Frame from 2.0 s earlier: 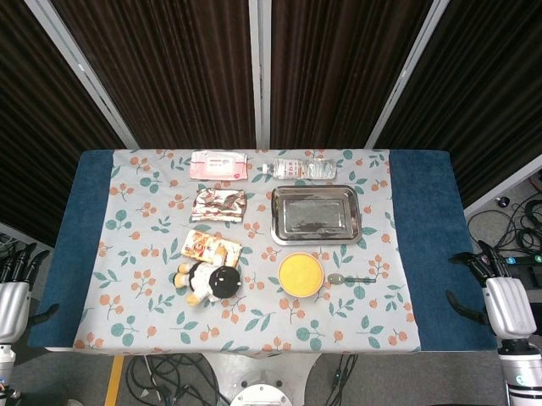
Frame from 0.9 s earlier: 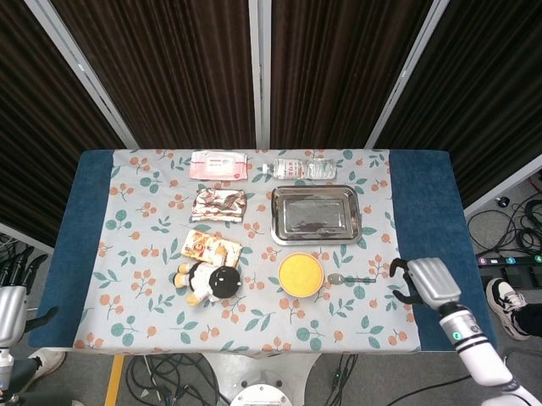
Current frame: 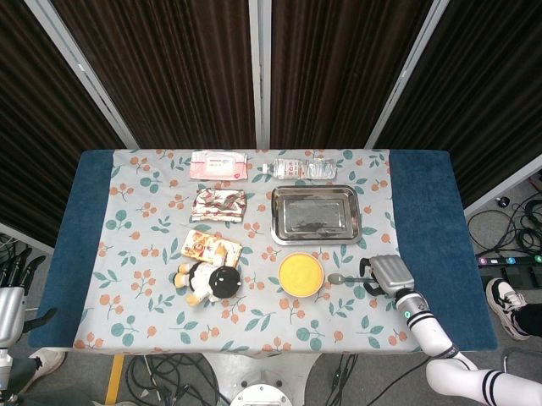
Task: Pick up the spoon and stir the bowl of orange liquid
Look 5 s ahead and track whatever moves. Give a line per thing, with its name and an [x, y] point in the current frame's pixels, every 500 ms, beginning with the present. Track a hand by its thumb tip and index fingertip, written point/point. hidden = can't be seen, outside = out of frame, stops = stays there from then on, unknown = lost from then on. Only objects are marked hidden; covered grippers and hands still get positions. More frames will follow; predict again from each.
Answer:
metal spoon: [349, 279] [349, 279] [352, 277] [352, 272] [323, 266] [306, 266] stops
left robot hand: [56, 310]/[45, 257] [55, 309]/[44, 257] [54, 309]/[42, 257] [52, 309]/[40, 257] [50, 311]/[38, 258] [49, 312]/[36, 261] [49, 312]/[36, 261] [48, 313]/[35, 262] stops
right robot hand: [365, 284]/[362, 276] [360, 284]/[357, 277] [361, 279]/[359, 275] [363, 272]/[359, 267] [333, 265]/[329, 260] [317, 266]/[309, 256] [320, 267]/[311, 256] [319, 269]/[313, 261] [317, 268]/[312, 263] [316, 267]/[311, 263] [316, 263]/[310, 259]

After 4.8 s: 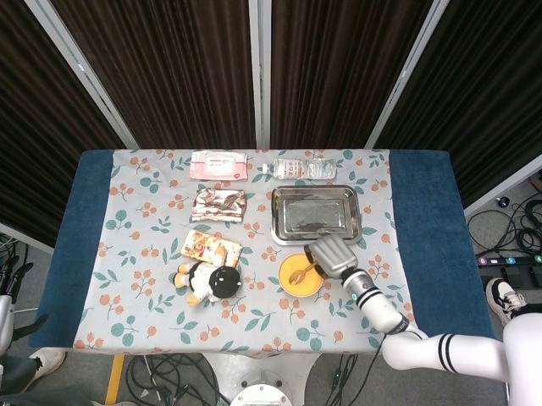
metal spoon: [306, 270] [311, 259] [308, 261] [305, 265] [308, 262] [307, 261] [305, 267] [307, 267] [308, 263] [304, 266] hidden
right robot hand: [316, 266]/[311, 262] [317, 257]/[309, 254] [312, 259]/[305, 255] [310, 261]/[303, 257] [315, 257]/[308, 254] [312, 257]/[305, 253] [310, 262]/[302, 258] [314, 261]/[306, 257] [316, 257]/[308, 254] [310, 261]/[301, 257] [308, 256]/[297, 252]

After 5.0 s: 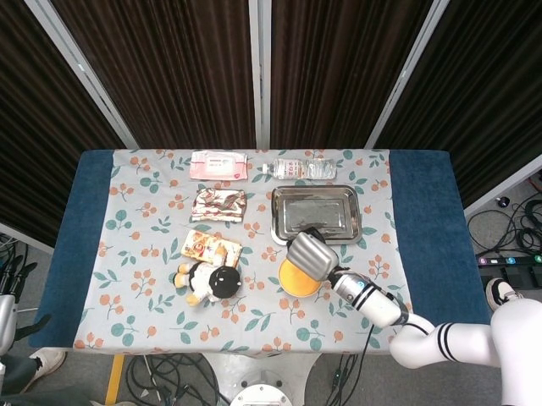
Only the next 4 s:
metal spoon: hidden hidden hidden hidden hidden [302, 252] [313, 234] [315, 222] [316, 217]
right robot hand: [308, 256]/[297, 252] [305, 263]/[293, 258] [304, 259]/[291, 254] [306, 260]/[294, 255] [305, 263]/[292, 257] [309, 251]/[297, 244] [322, 232]/[317, 225] [323, 222]/[320, 216] [321, 228]/[325, 213]

